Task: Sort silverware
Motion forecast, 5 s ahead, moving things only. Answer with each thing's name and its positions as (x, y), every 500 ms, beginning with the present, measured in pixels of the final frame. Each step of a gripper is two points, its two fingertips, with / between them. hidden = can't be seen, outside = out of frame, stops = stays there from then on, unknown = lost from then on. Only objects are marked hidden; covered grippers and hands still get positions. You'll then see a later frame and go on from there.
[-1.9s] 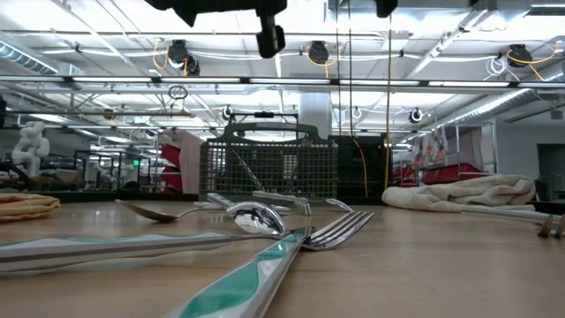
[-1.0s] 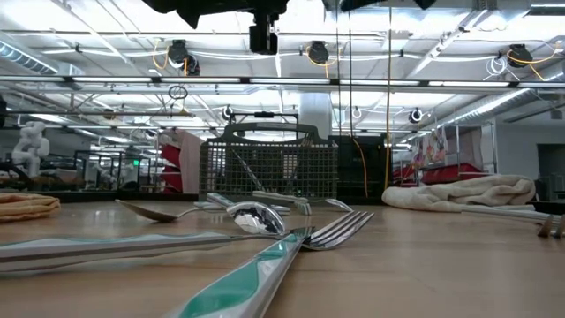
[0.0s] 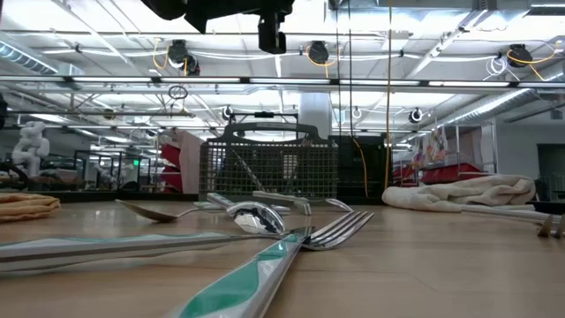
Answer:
small silver spoon: (334, 2) (334, 2) (325, 6) (321, 11) (316, 11) (320, 50) (374, 197) (382, 212) (381, 212) (380, 212) (373, 212)
robot's left gripper: outside outside outside outside outside outside outside (317, 5)/outside outside outside outside
robot's right gripper: outside outside (317, 1)/(317, 1) outside outside outside (360, 35)/(357, 37) (411, 148)/(415, 153) (390, 196)/(410, 206) (372, 206)/(393, 217) (379, 230)/(387, 233)

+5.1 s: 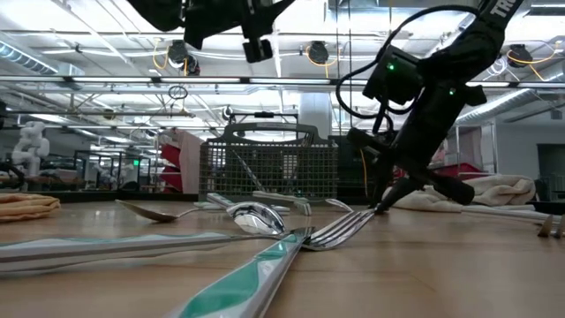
small silver spoon: (371, 212) (338, 170) (330, 97) (329, 98) (324, 114) (318, 140) (320, 159) (325, 163) stops
robot's right gripper: (382, 231)/(385, 232) (339, 164)/(339, 164) (328, 89)/(328, 89) (336, 80)/(336, 80) (316, 109)/(316, 109) (313, 123)/(313, 123) (315, 123)/(322, 122) (325, 47)/(330, 52) (420, 84)/(420, 93) (515, 127)/(509, 143) outside

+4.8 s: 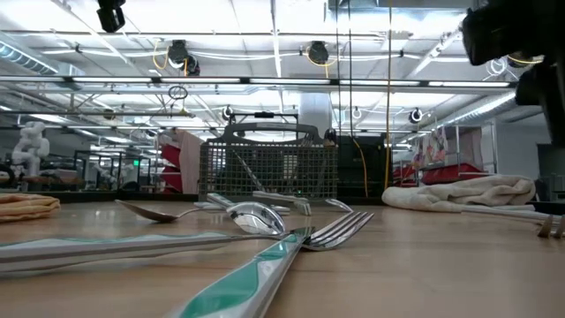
table knife: (525, 214) (525, 214) (525, 214) (520, 151) (428, 94) (313, 39) (282, 69) (261, 66) (260, 77) (265, 104) (268, 125)
robot's left gripper: outside outside outside outside outside outside (157, 13)/outside (157, 14)/outside (158, 15)/outside (158, 17)/outside (158, 19)/(158, 2)
robot's right gripper: outside/(562, 153) outside outside (550, 185)/(550, 185) (345, 48)/(345, 48) (310, 40)/(310, 40) (274, 84)/(274, 84) (263, 61)/(263, 61) (263, 72)/(263, 72) (264, 105)/(264, 105) (270, 118)/(270, 118)

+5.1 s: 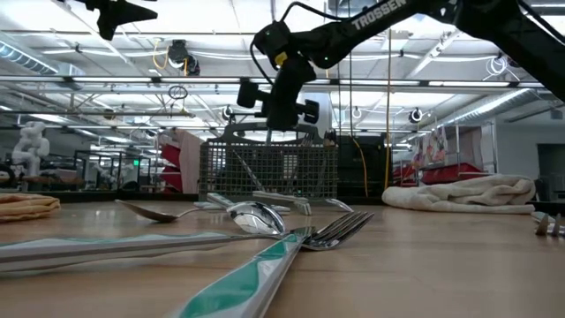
table knife: (269, 131) (267, 153) stops
large green-handled spoon: (245, 213) (245, 213) (245, 213) (245, 213) (245, 213) (245, 213) (245, 213) (245, 213) (245, 213) (245, 213) (252, 196)
robot's left gripper: (158, 19)/(158, 2) (158, 19)/(158, 2) (159, 23)/(160, 4) (172, 61)/(169, 40) (197, 101)/(175, 93) (218, 160)/(192, 161) (225, 193)/(197, 196) (227, 189)/(203, 195) (229, 155)/(194, 158) (241, 205)/(205, 212) (232, 236)/(226, 238)
robot's right gripper: (272, 121)/(271, 121) (274, 123)/(264, 119) (297, 37)/(296, 27) (364, 27)/(366, 31) (392, 39)/(391, 43) (400, 24)/(399, 31) (407, 14)/(404, 22) (407, 14)/(405, 21) (408, 12)/(405, 20) (415, 4)/(410, 13) outside/(414, 8)

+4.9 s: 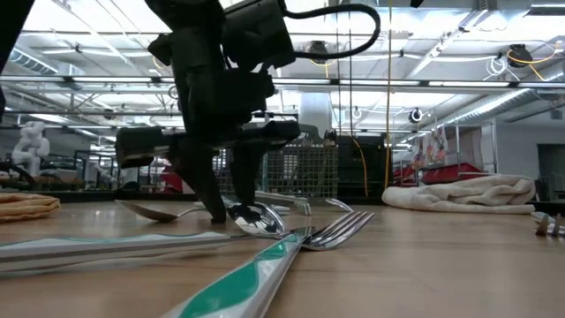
large green-handled spoon: (245, 213) (269, 151) (294, 90) (314, 54) (316, 86) (316, 113) (317, 124) (319, 132) (322, 140) (325, 150) (325, 154)
green-handled fork: (181, 244) (187, 244) (193, 244) stops
green-handled utensil: (252, 275) (262, 274) (273, 273) stops
robot's left gripper: (243, 229)/(219, 235) (278, 191)/(275, 192) (307, 99)/(307, 99) (321, 26)/(322, 24) (319, 75)/(320, 74) (322, 97)/(323, 96) (321, 97)/(324, 96) (325, 96)/(330, 93) (322, 99)/(332, 94) (322, 69)/(330, 62) (269, 24)/outside
robot's right gripper: outside/(414, 8) outside/(414, 8) outside outside outside outside outside outside outside stops

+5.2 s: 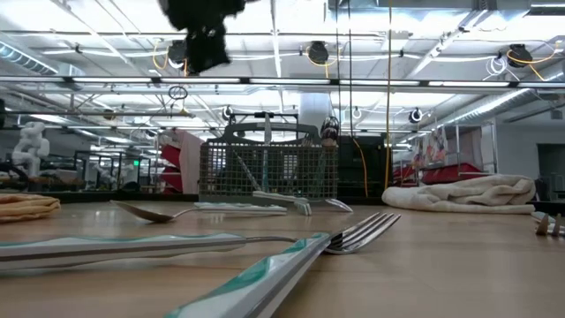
green-handled fork: (194, 244) (194, 244) (194, 244) (194, 244) (194, 244) (194, 244) (194, 244) (195, 244) (196, 244) (214, 244) (204, 242)
green-handled utensil: (275, 273) (275, 273) (275, 273) (275, 273) (275, 273) (275, 273) (275, 273) (282, 273) (291, 273) (459, 267) (446, 260)
robot's left gripper: (225, 64)/(221, 34) (127, 78)/(114, 23) outside outside outside outside outside outside outside (84, 1)/outside (88, 6)/outside
robot's right gripper: outside outside outside (320, 82)/(325, 98) (299, 122)/(327, 137) (301, 205)/(353, 213) (301, 210)/(359, 216) (291, 246)/(357, 259) (320, 255)/(359, 260) (333, 257)/(337, 258) (307, 230)/(307, 230)

